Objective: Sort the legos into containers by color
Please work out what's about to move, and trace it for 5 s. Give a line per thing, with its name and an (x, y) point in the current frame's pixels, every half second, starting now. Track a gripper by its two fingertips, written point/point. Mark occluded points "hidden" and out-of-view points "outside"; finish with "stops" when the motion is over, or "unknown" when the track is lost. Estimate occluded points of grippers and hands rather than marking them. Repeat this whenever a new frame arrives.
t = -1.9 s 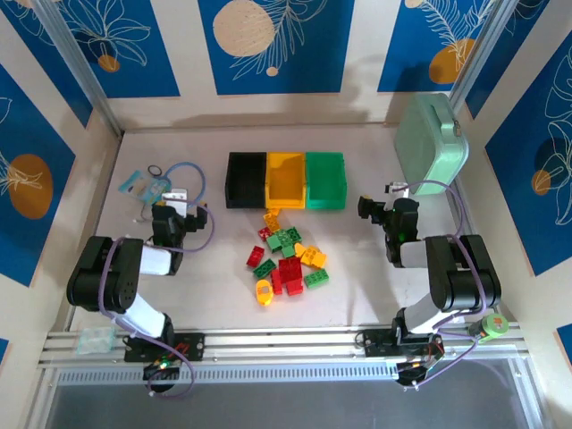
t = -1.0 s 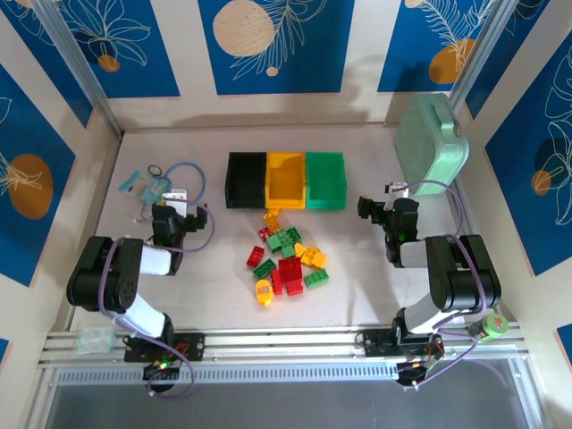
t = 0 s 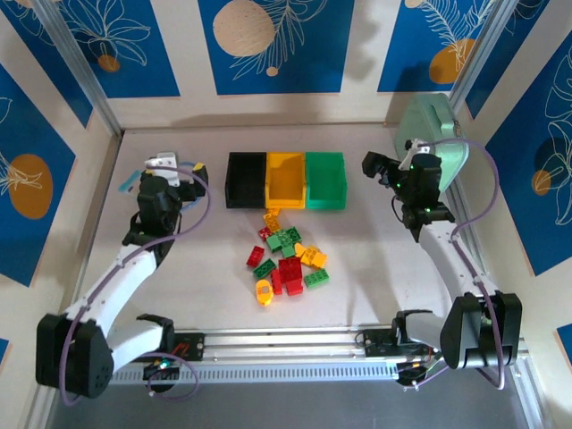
red rectangular brick: (256, 256) (256, 256) (256, 256) hidden hidden hidden hidden hidden hidden hidden (248, 184)
robot's left gripper: (163, 169)/(198, 167) (215, 224)/(244, 227) (234, 251)/(255, 254) (244, 252)/(261, 255) (252, 251)/(268, 254) (256, 253)/(270, 255) (256, 253)/(266, 255) (251, 245)/(261, 247) (246, 221)/(256, 222) (240, 188)/(249, 187) (236, 172)/(254, 171)
robot's right gripper: (370, 157)/(399, 166) (332, 200)/(359, 203) (323, 211)/(349, 213) (321, 214)/(347, 215) (321, 215)/(347, 216) (322, 217)/(347, 218) (322, 218)/(348, 220) (322, 219)/(348, 220) (319, 221)/(345, 222) (318, 228)/(344, 229) (312, 237)/(338, 235)

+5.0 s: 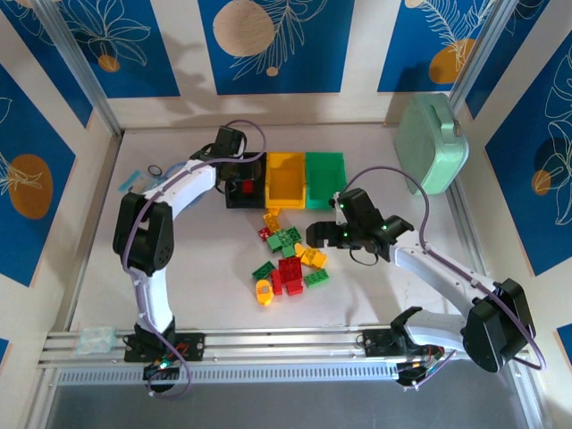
yellow square brick: (319, 260) (319, 260) (319, 260) (319, 261) (318, 261) hidden hidden (291, 184) (288, 186) stops
robot's left gripper: (237, 172)/(254, 171) (231, 173)/(253, 172) (220, 215)/(243, 215) (215, 233)/(237, 232) (215, 234)/(237, 233) (215, 237)/(236, 236) (214, 242)/(236, 242) (222, 254)/(243, 255) (236, 280)/(257, 284) (245, 289)/(266, 293) (240, 285)/(260, 287)
robot's right gripper: (312, 237)/(338, 235) (311, 244)/(338, 242) (309, 258)/(331, 254) (312, 262)/(331, 259) (313, 260)/(326, 258) (310, 243)/(322, 241) (290, 194)/(301, 192) (282, 175)/(302, 172) (281, 180)/(306, 176) (293, 197)/(319, 194) (300, 200)/(326, 198)

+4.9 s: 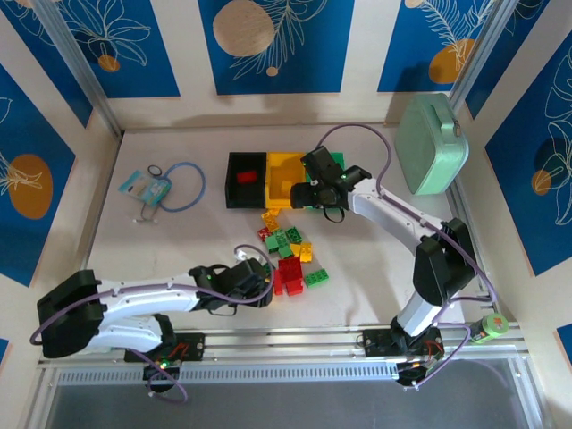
yellow rounded brick: hidden (252, 282) hidden hidden hidden hidden hidden (286, 177) hidden (287, 174) hidden
robot's left gripper: (245, 288)/(266, 291) (221, 278)/(244, 279) (236, 278)/(259, 283) (240, 279)/(256, 283) (233, 268)/(247, 270) (256, 216)/(271, 218) (278, 177)/(291, 179) (278, 165)/(298, 169) (261, 179)/(282, 183) (236, 224)/(257, 227) (222, 244)/(242, 245)
robot's right gripper: (300, 200)/(325, 198) (303, 203)/(328, 203) (304, 207)/(330, 207) (307, 212)/(332, 212) (315, 217)/(340, 218) (323, 223)/(348, 225) (334, 235)/(359, 239) (334, 239)/(359, 242) (327, 244)/(352, 245) (298, 247)/(321, 242) (275, 228)/(293, 223)

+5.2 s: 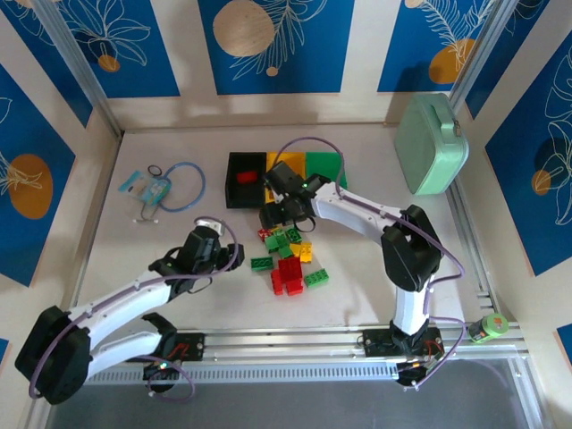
dark green square brick: (293, 236) (293, 236) (293, 236) (294, 236) (297, 236) hidden (321, 176) hidden (327, 185) stops
robot's left gripper: (219, 249)/(239, 249) (216, 255)/(235, 255) (216, 258)/(235, 257) (217, 259)/(236, 258) (217, 260)/(236, 259) (219, 259)/(238, 258) (230, 256)/(249, 259) (238, 254)/(258, 259) (246, 259)/(266, 264) (228, 256)/(247, 256) (217, 247)/(246, 248)
robot's right gripper: (269, 222)/(288, 216) (263, 219)/(281, 214) (284, 233)/(302, 229) (289, 231)/(305, 228) (292, 236)/(306, 233) (298, 234)/(307, 232) (322, 184)/(331, 184) (315, 181)/(337, 180) (317, 201)/(339, 201) (320, 205)/(341, 206) (317, 206)/(339, 207)

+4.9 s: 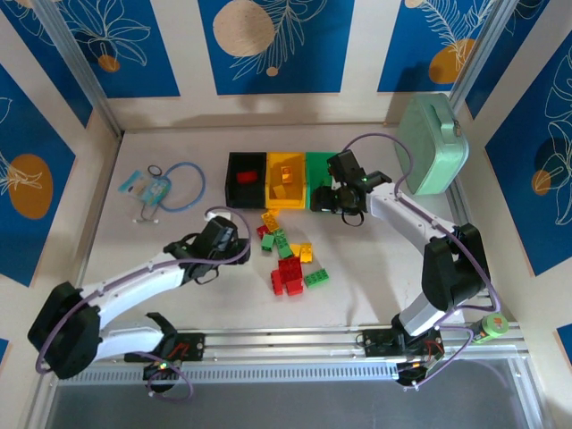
dark green square brick: (327, 185) (327, 185) (327, 185) (327, 185) (327, 186) (327, 186) (319, 189) stops
green rectangular brick: (316, 279) (316, 279) (316, 279) (316, 279) (316, 279) (316, 279) (316, 279) (316, 279) (318, 277) (323, 273) (327, 270)
robot's left gripper: (216, 246)/(243, 246) (222, 251)/(251, 251) (225, 249)/(250, 248) (238, 240)/(257, 241) (244, 220)/(263, 221) (296, 175)/(314, 178) (314, 163)/(338, 169) (294, 174)/(320, 182) (266, 207)/(292, 215) (259, 216)/(284, 223) (255, 220)/(280, 226)
robot's right gripper: (318, 205)/(339, 206) (319, 211)/(341, 212) (321, 216)/(342, 217) (323, 218)/(344, 220) (335, 218)/(357, 222) (353, 220)/(375, 226) (352, 225)/(375, 232) (335, 233)/(359, 235) (314, 275)/(339, 269) (306, 283)/(331, 275) (309, 275)/(332, 271)

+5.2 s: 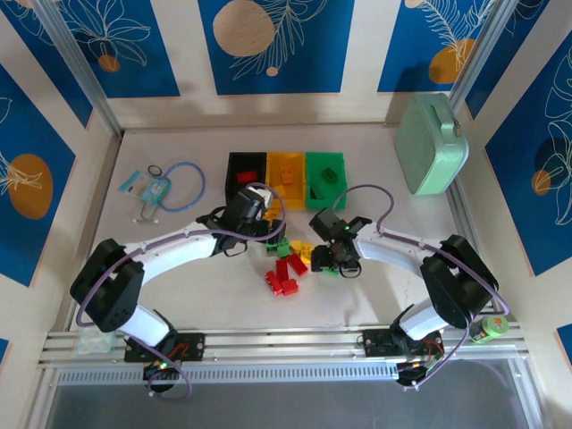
green rectangular brick: (329, 268) hidden hidden hidden (328, 261) (327, 259) (328, 260) (328, 250) (328, 204) (328, 176) (328, 176)
robot's left gripper: (254, 221)/(279, 227) (252, 222)/(277, 228) (249, 223)/(275, 229) (249, 223)/(274, 229) (248, 224)/(273, 230) (247, 225)/(273, 231) (248, 224)/(273, 230) (247, 225)/(272, 231) (233, 243)/(258, 247) (231, 246)/(256, 250) (249, 238)/(271, 240)
robot's right gripper: (321, 267)/(343, 266) (322, 271)/(349, 269) (323, 273)/(347, 271) (324, 268)/(341, 267) (319, 261)/(345, 260) (315, 253)/(335, 250) (319, 258)/(335, 255) (322, 246)/(332, 245) (322, 178)/(332, 178) (310, 176)/(333, 176) (319, 198)/(342, 200)

